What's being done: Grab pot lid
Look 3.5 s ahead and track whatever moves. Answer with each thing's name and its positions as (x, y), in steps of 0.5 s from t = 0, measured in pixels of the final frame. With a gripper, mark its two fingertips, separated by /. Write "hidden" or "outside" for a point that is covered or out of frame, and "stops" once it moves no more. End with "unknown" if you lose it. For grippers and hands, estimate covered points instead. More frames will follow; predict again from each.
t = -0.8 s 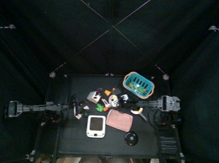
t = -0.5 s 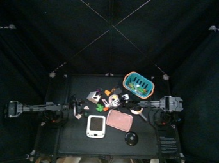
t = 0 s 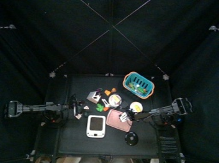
robot's right gripper: (119, 116)/(125, 111) (127, 131)/(132, 126) (131, 139)/(135, 133) (130, 141)/(133, 135) (130, 142)/(134, 135) stops

